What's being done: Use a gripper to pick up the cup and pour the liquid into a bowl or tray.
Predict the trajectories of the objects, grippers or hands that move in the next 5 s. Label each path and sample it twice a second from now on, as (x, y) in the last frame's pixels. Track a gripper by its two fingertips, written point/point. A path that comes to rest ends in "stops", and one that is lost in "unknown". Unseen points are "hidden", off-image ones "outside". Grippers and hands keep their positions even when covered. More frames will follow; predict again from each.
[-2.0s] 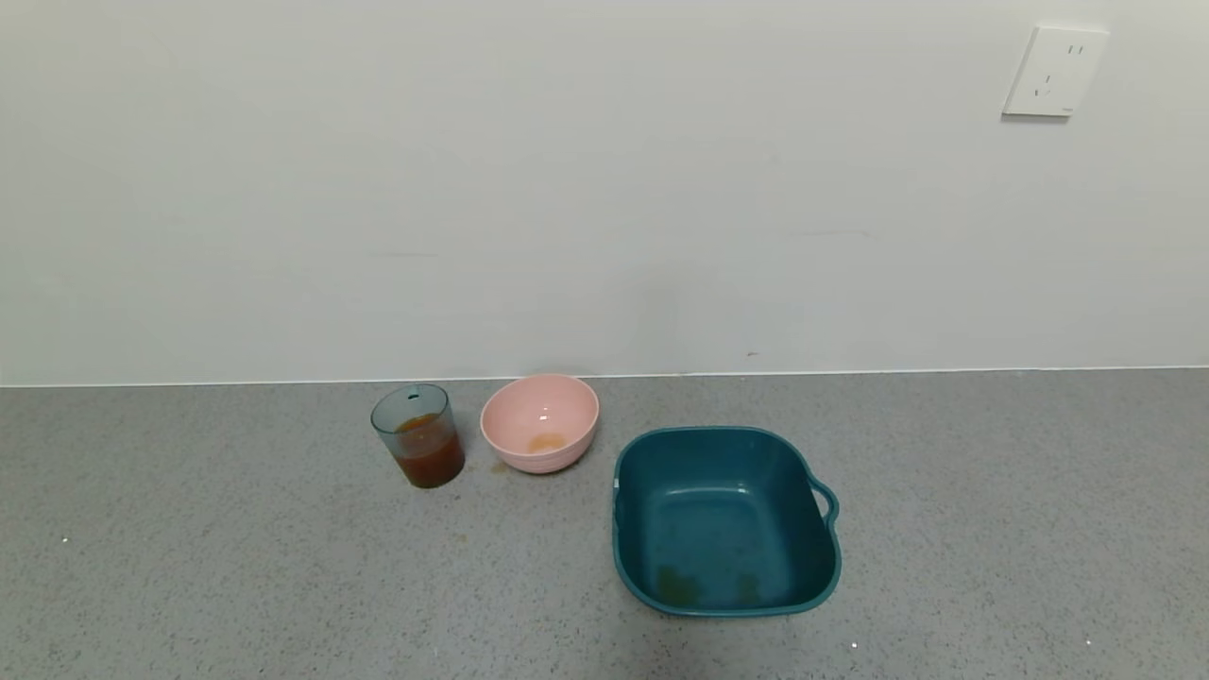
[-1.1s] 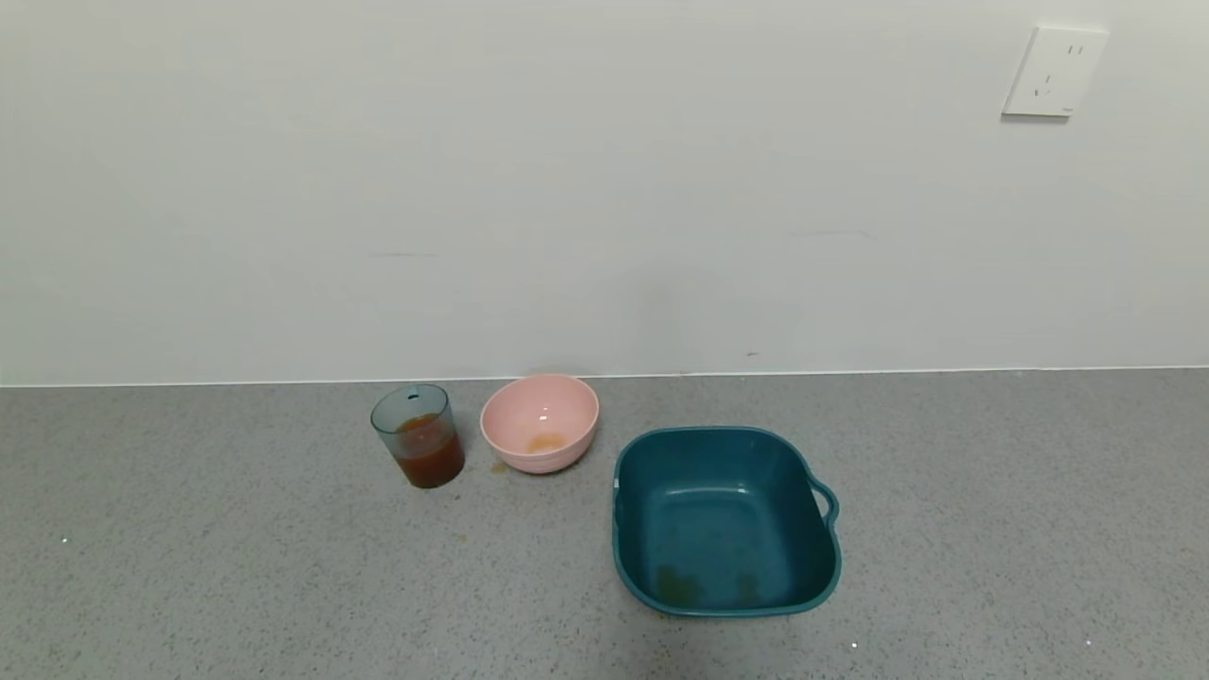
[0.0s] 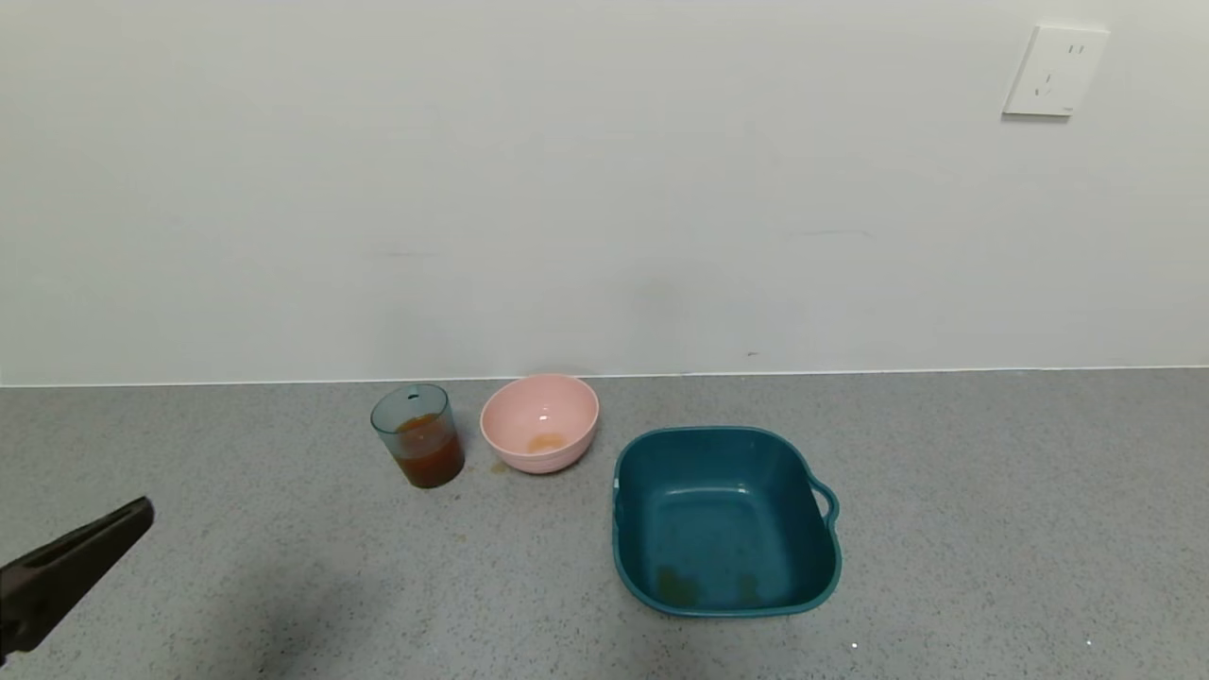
robot's left gripper: outside/(146, 494) (179, 467)/(300, 477) (277, 484)/(375, 494) (338, 487)/(424, 496) (352, 476)/(435, 478) (361, 468)/(441, 468) (372, 455)/(450, 454) (378, 443)/(455, 442) (383, 438)/(458, 436) stops

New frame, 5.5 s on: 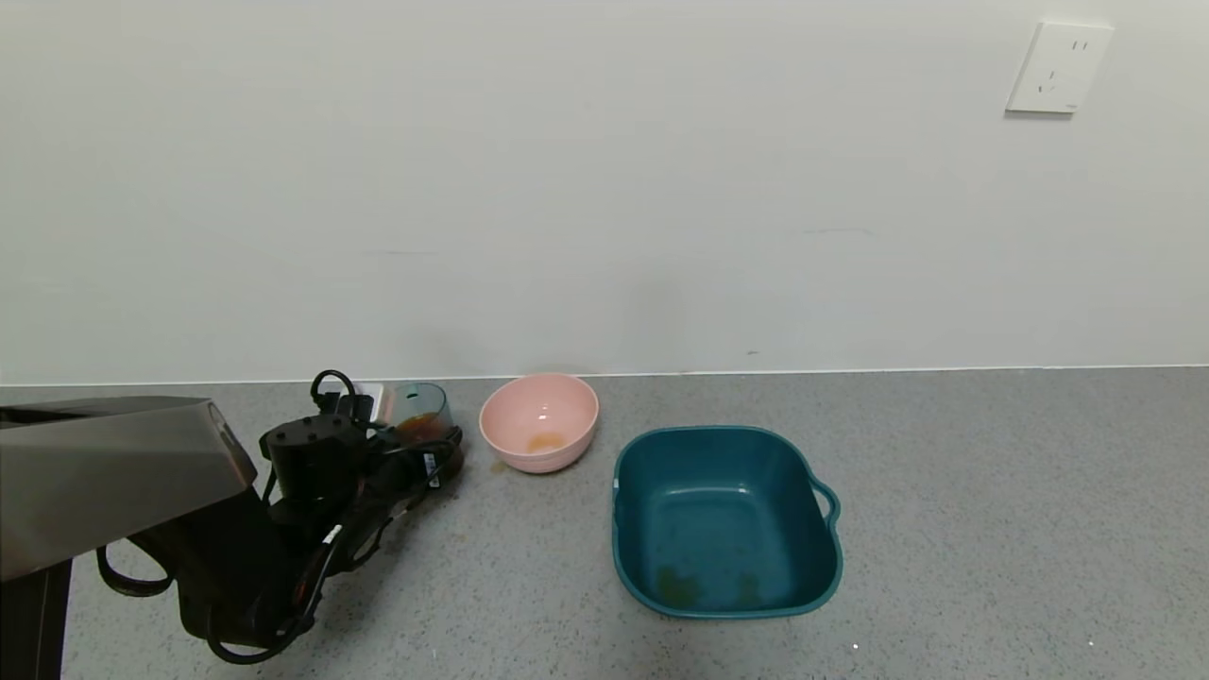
translucent blue cup: (417, 434) (409, 421) (400, 407) (395, 391) (404, 361) (426, 361) (444, 360) (458, 360) (467, 361) (472, 360) (476, 358)
robot's left gripper: (392, 432)/(448, 431) (389, 430)/(445, 429) (376, 417)/(435, 416) (365, 380)/(428, 382) (374, 351)/(437, 361) (393, 345)/(454, 363) (415, 336)/(472, 360) (435, 336)/(489, 364) (444, 341)/(495, 373) stops

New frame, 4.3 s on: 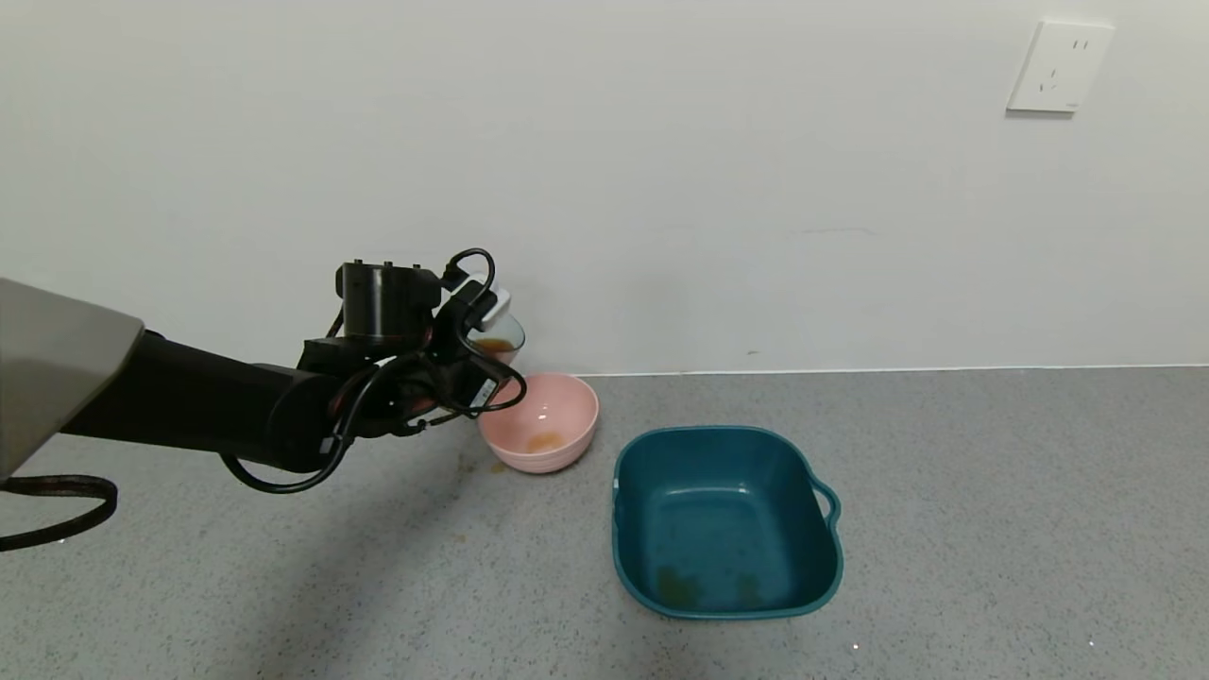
robot's left gripper: (446, 336)/(496, 369) (448, 335)/(497, 371) (449, 338)/(495, 377) (449, 341)/(491, 384) (450, 343)/(488, 389) (451, 341)/(485, 390) (449, 344)/(479, 395) (443, 341)/(468, 393) (444, 334)/(463, 389) (450, 326)/(463, 383) (464, 322)/(472, 380)

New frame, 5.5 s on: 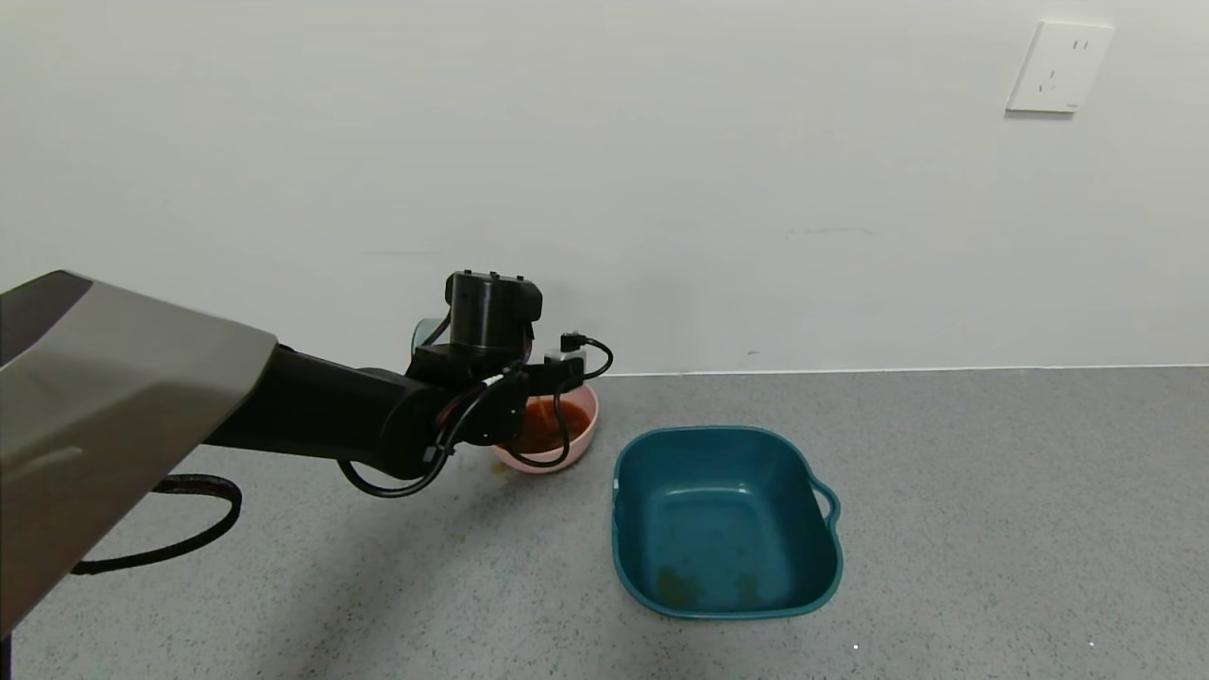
translucent blue cup: (474, 361) (477, 361) (480, 361) (482, 360) (479, 353) (467, 339) (414, 349) (358, 360) (311, 381) (327, 428) (352, 477)
robot's left gripper: (470, 317)/(472, 375) (476, 318)/(476, 376) (483, 319)/(482, 377) (483, 316)/(483, 375) (472, 313)/(485, 370) (425, 307)/(466, 357) (372, 301)/(435, 335) (293, 354)/(365, 369) (280, 378)/(353, 377) (298, 423)/(367, 423) (329, 478)/(391, 480)

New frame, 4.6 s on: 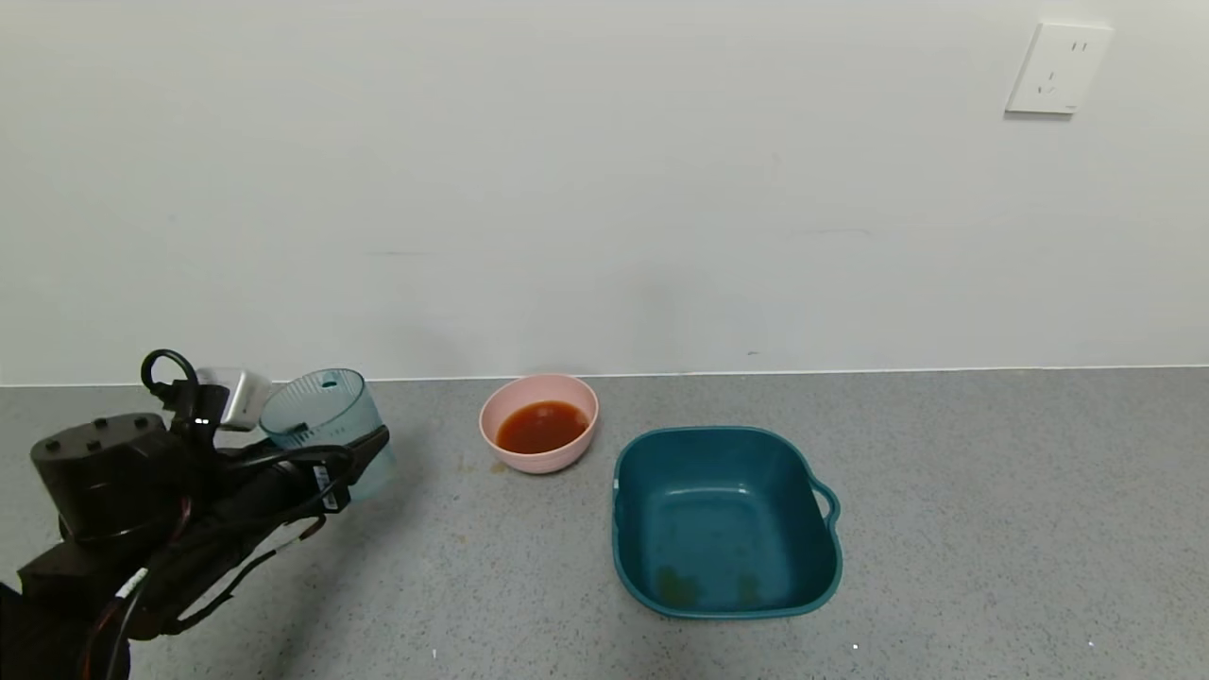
translucent blue cup: (331, 434) (357, 487) (365, 499) stops
robot's left gripper: (305, 431)/(373, 432) (333, 487)/(395, 489) (340, 493)/(401, 495) (338, 492)/(408, 495) (327, 492)/(406, 494) (284, 501)/(374, 501) (260, 497)/(357, 497) (239, 482)/(342, 483) (228, 483)/(333, 481) (173, 427)/(291, 424) (102, 480)/(230, 486)

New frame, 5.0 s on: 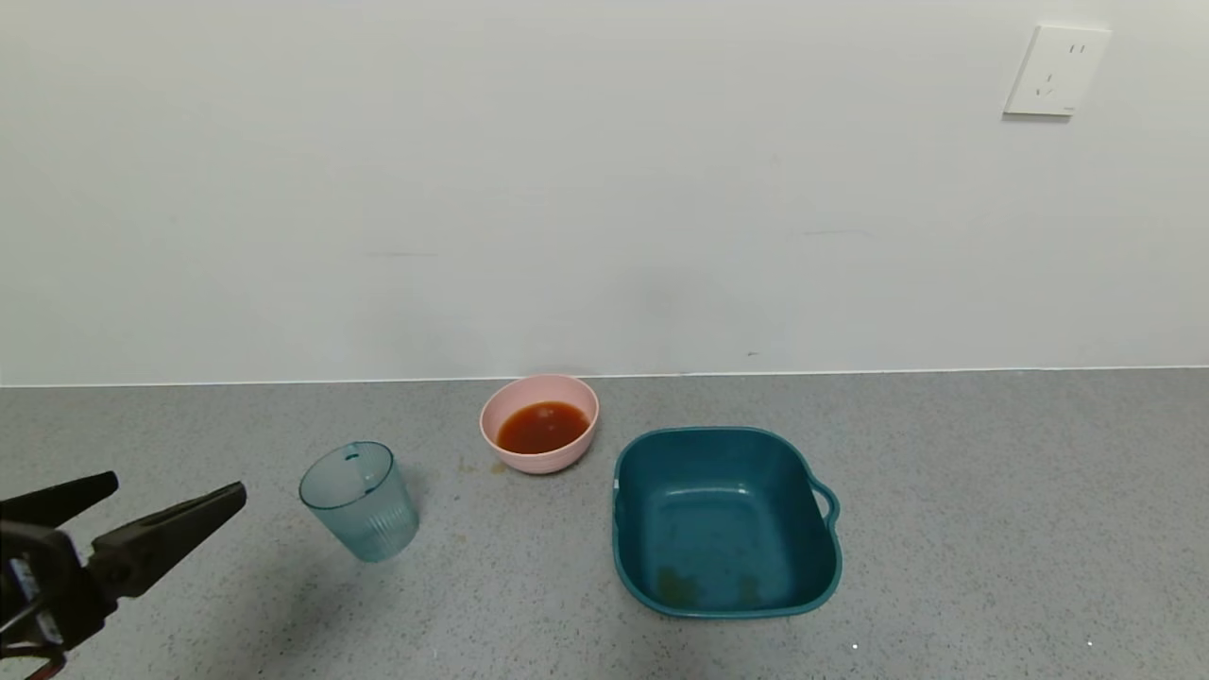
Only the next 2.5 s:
robot's left gripper: (102, 480)/(230, 486) outside/(110, 611) outside outside outside outside

